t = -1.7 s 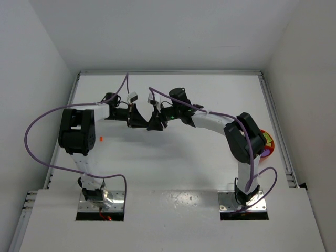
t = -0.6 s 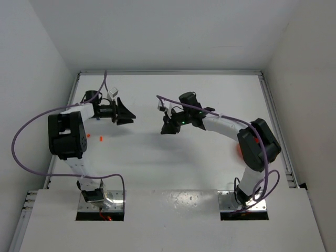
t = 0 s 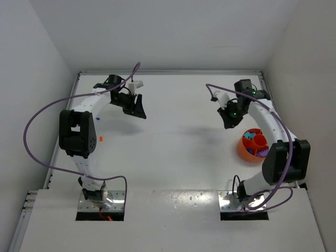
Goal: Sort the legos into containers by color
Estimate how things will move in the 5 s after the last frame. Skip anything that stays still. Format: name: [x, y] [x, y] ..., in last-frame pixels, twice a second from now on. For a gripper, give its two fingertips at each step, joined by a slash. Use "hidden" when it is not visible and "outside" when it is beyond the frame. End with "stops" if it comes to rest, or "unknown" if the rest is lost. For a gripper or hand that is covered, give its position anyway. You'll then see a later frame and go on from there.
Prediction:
robot's left gripper: [141, 116]/[145, 117] [142, 121]/[147, 122] [142, 121]/[147, 122] [142, 122]/[146, 122] [142, 122]/[146, 122] [142, 121]/[146, 122] [142, 121]/[146, 122] [142, 121]/[146, 122] [120, 109]/[127, 109] [91, 109]/[100, 109] [94, 116]/[100, 116]
robot's right gripper: [226, 127]/[227, 126] [248, 134]/[248, 132] [247, 139]/[247, 137] [247, 143]/[247, 141] [248, 144]/[247, 141] [247, 145]/[247, 141] [247, 146]/[246, 140] [247, 145]/[245, 140] [234, 119]/[234, 112] [196, 109]/[200, 102] [191, 112]/[195, 106]

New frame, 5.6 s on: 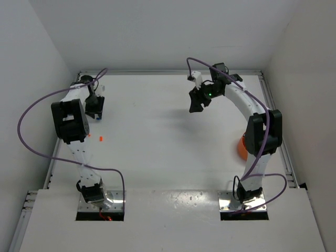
small blue lego: [98, 119] [98, 119] [103, 120] hidden hidden hidden hidden [142, 121] hidden hidden hidden
robot's left gripper: [95, 118]/[101, 118] [96, 118]/[101, 118] [100, 118]/[102, 118] [130, 118]/[131, 117] [135, 118]/[135, 116] [137, 118]/[137, 117] [141, 119]/[141, 118] [141, 121]/[141, 119] stops
robot's right gripper: [190, 111]/[195, 105] [190, 111]/[194, 105] [189, 111]/[193, 105] [169, 116]/[172, 110] [150, 123]/[151, 117] [143, 124]/[144, 117] [143, 125]/[144, 119] [142, 123]/[143, 118] [140, 124]/[141, 121] stops

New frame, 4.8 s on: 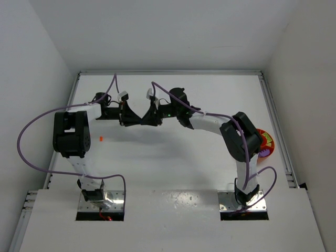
robot's left gripper: [142, 122]/[141, 120] [140, 124]/[139, 117] [123, 114]/[129, 109] [138, 90]/[149, 95] [137, 93]/[149, 96] [136, 92]/[150, 97] [134, 92]/[149, 96] [111, 89]/[127, 91] [85, 124]/[100, 124] [83, 140]/[93, 139] [82, 145]/[90, 144]
robot's right gripper: [141, 122]/[141, 121] [142, 122]/[142, 122] [170, 113]/[170, 113] [233, 133]/[233, 133] [248, 144]/[248, 144] [251, 143]/[251, 143] [250, 143]/[252, 141] [241, 116]/[245, 112] [212, 101]/[221, 96] [204, 105]/[211, 101] [211, 95]/[220, 92]

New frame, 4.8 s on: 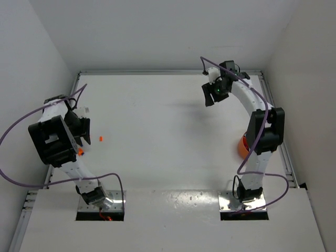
robot's left gripper: [82, 144]/[90, 143] [81, 142]/[89, 141] [77, 146]/[82, 144] [78, 146]/[83, 144] [79, 146]/[84, 144] [81, 145]/[86, 144] [83, 145]/[85, 145] [105, 120]/[106, 120] [140, 117]/[140, 117] [141, 120]/[141, 119] [143, 123]/[143, 122]
robot's right gripper: [207, 105]/[215, 101] [210, 95]/[218, 92] [208, 96]/[215, 94] [208, 97]/[214, 95] [206, 98]/[213, 95] [206, 100]/[212, 97] [202, 104]/[215, 98] [195, 99]/[201, 95] [166, 105]/[168, 102] [157, 121]/[158, 115] [149, 125]/[149, 119]

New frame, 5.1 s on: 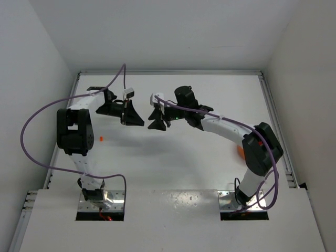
small blue lego: hidden hidden hidden [146, 131] [142, 140] [142, 141] hidden hidden hidden hidden hidden
robot's left gripper: [144, 123]/[144, 123] [146, 125]/[146, 124] [146, 125]/[146, 124] [132, 116]/[134, 112] [126, 113]/[130, 110] [98, 114]/[106, 109] [94, 120]/[100, 114] [94, 120]/[100, 115] [93, 121]/[100, 115] [94, 119]/[103, 113] [117, 95]/[131, 102]
robot's right gripper: [148, 127]/[149, 120] [146, 128]/[146, 121] [145, 126]/[145, 124] [156, 128]/[156, 128] [175, 137]/[176, 132] [147, 140]/[148, 134] [146, 145]/[146, 137] [145, 147]/[144, 139] [142, 144]/[142, 141] [148, 143]/[148, 143] [185, 129]/[185, 129]

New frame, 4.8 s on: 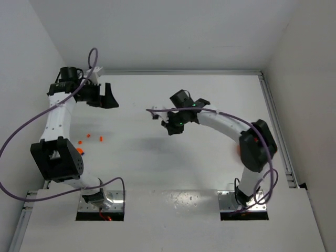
round orange lego piece: [78, 152] hidden hidden hidden hidden hidden [78, 152] [78, 152] [78, 152] [79, 152] [85, 148]
robot's left gripper: [105, 102]/[118, 105] [127, 93]/[140, 100] [134, 94]/[147, 100] [132, 94]/[146, 101] [131, 94]/[145, 100] [106, 106]/[119, 109] [77, 141]/[95, 143] [68, 154]/[85, 150] [72, 150]/[85, 147] [74, 151]/[86, 148] [79, 150]/[86, 148]
robot's right gripper: [170, 133]/[170, 133] [219, 135]/[219, 135] [245, 142]/[245, 142] [251, 144]/[251, 144] [248, 143]/[252, 140] [226, 121]/[229, 118] [196, 116]/[198, 113] [189, 117]/[190, 114] [192, 122]/[193, 120] [193, 121]/[194, 118] [195, 122]/[196, 119]

